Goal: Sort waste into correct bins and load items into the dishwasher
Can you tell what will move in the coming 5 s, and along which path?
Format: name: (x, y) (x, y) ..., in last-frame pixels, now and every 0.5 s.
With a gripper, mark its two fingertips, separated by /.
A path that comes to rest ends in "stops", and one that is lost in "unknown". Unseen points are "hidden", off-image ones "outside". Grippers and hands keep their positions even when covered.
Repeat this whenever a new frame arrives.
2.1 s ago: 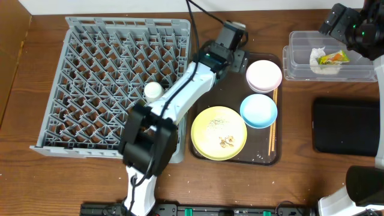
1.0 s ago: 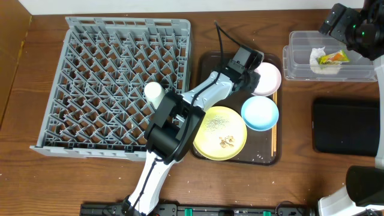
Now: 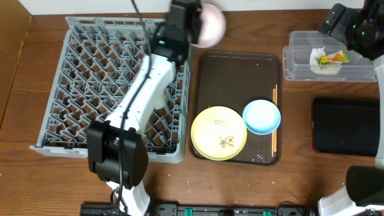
pink bowl: (206, 26) hidden hidden (97, 39) (99, 44) (106, 47) (107, 48) hidden hidden (130, 70) (129, 70)
left gripper: (199, 35)/(194, 40) (150, 37)/(145, 38) (106, 39)/(102, 37) (92, 40)/(86, 36) (96, 42)/(89, 38) (107, 42)/(100, 36) (108, 46)/(99, 38) (117, 54)/(109, 50) (134, 65)/(128, 66) (133, 60)/(127, 62) (130, 60)/(126, 64)

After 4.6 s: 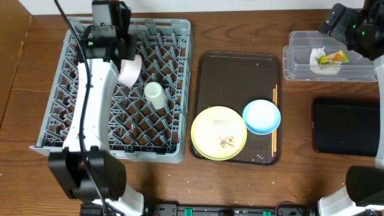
left gripper: (132, 59)/(126, 60) (130, 61)/(126, 66) (135, 62)/(132, 68) (133, 60)/(130, 67) (117, 56)/(115, 64) (131, 61)/(128, 69) (142, 65)/(139, 72) (168, 63)/(164, 71) (210, 72)/(205, 81) (245, 98)/(236, 105) (250, 104)/(241, 109)

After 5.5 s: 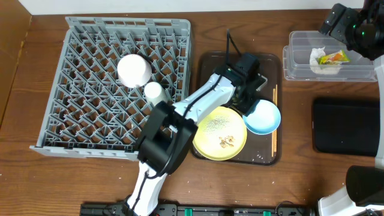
light blue bowl: (262, 117) (260, 113) (257, 108) (206, 46) (110, 56) (96, 74) (83, 91) (78, 93) (75, 90) (73, 88) (73, 87)
left gripper: (254, 109)/(246, 114) (252, 106)/(244, 110) (250, 103)/(243, 107) (194, 43)/(192, 50) (104, 60)/(101, 67) (96, 73)/(91, 78) (87, 86)/(81, 88) (78, 87)/(71, 87) (68, 84)/(62, 83) (59, 82)/(52, 79) (64, 78)/(58, 75)

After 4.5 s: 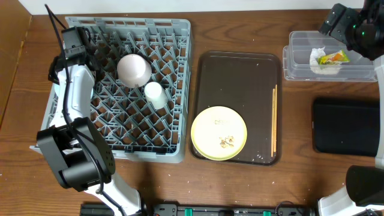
light blue bowl: (73, 88) (73, 87) (74, 87) (77, 87) (85, 88) (90, 93) hidden (105, 107) stops
left gripper: (59, 82)/(52, 79) (64, 78)/(58, 75) (70, 74)/(64, 70) (81, 72)/(75, 68) (94, 73)/(87, 69) (96, 78)/(86, 72) (133, 104)/(127, 101) (130, 84)/(123, 89) (83, 92)/(77, 99) (92, 99)/(88, 105) (96, 97)/(91, 104)

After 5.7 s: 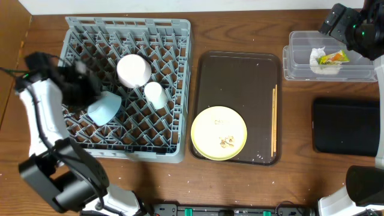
light blue bowl: (105, 108) (106, 108) (108, 109) (110, 110) (110, 110) (110, 110) (113, 115) (113, 115) (114, 115) (117, 116) (117, 116)
left gripper: (100, 95)/(95, 103) (101, 98)/(96, 105) (102, 101)/(97, 108) (104, 103)/(99, 110) (107, 103)/(102, 110) (106, 104)/(101, 110) (115, 108)/(110, 114) (107, 104)/(102, 111) (108, 108)/(103, 114) (121, 110)/(117, 117) (135, 71)/(130, 81)

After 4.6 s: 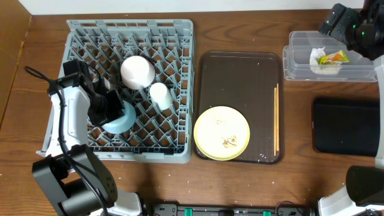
left gripper: (124, 110)/(120, 117) (138, 61)/(132, 71) (170, 63)/(165, 74) (201, 64)/(198, 77) (232, 68)/(230, 82) (266, 104)/(253, 102) (274, 106)/(264, 104) (282, 118)/(271, 115) (284, 121)/(273, 118) stops

